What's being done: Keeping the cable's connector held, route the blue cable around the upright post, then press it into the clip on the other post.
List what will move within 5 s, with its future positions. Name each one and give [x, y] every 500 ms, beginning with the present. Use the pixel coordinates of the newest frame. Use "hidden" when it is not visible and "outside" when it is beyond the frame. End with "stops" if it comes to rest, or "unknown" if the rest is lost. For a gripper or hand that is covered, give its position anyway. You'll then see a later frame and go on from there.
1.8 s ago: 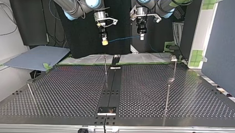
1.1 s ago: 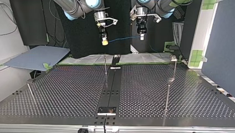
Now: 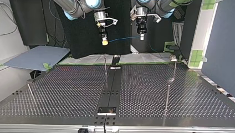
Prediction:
blue cable: [134, 37] [134, 37] [134, 37] [135, 37] [135, 36] [135, 35] [135, 36] [136, 38] [140, 44] [144, 53] [149, 59]
robot's left gripper: [141, 38] [141, 38] [141, 38] [142, 39] [142, 39] [145, 36] [145, 36] [145, 39] [152, 42] [163, 50] [169, 58]
robot's right gripper: [105, 42] [105, 42] [105, 42] [106, 42] [106, 37] [106, 37] [106, 37] [105, 42] [109, 51] [108, 61] [111, 66]

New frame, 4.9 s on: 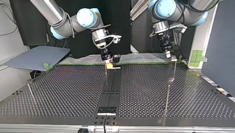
blue cable: [148, 58] [153, 65] [158, 71] [160, 81] [162, 90] [163, 93] [159, 92] [157, 91] [157, 90] [154, 88] [152, 85]
robot's left gripper: [168, 56] [175, 66] [183, 77] [192, 93] [199, 103] [193, 104] [176, 98] [174, 96] [173, 93] [170, 91] [168, 91]
robot's right gripper: [110, 65] [115, 71] [122, 78] [124, 88] [124, 91] [128, 93] [128, 88] [128, 83] [129, 80] [125, 72] [122, 64]

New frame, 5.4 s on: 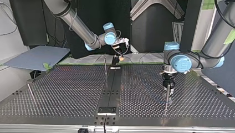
blue cable: [151, 83] [149, 82] [148, 81] [147, 81] [145, 80] [143, 80] [142, 79] [141, 78] [141, 77] stops
robot's left gripper: [168, 91] [168, 91] [168, 91] [168, 91] [168, 91] [168, 91] [169, 91] [169, 90] [166, 88] [168, 86] [168, 81]
robot's right gripper: [121, 57] [120, 53] [118, 49] [113, 46] [107, 43] [104, 40] [98, 43] [92, 41] [90, 35] stops

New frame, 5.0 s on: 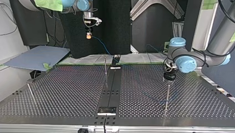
blue cable: [142, 76] [143, 76] [144, 76] [145, 76] [147, 76] [148, 75] stops
robot's left gripper: [168, 81] [173, 79] [175, 79] [172, 77] [171, 75] [173, 72] [175, 73] [176, 73] [179, 72] [175, 71] [180, 68]

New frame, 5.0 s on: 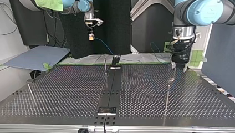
robot's left gripper: [180, 68] [181, 76] [180, 78] [171, 75] [170, 75] [171, 75] [171, 75] [170, 77] [177, 82] [190, 88] [188, 100]

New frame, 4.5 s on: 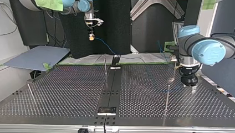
blue cable: [150, 74] [151, 74] [152, 75] [152, 77] [151, 78] [149, 78] stops
robot's left gripper: [190, 88] [188, 100] [188, 109] [185, 111] [185, 110] [182, 106] [178, 100] [178, 96] [181, 97] [179, 94] [180, 90]

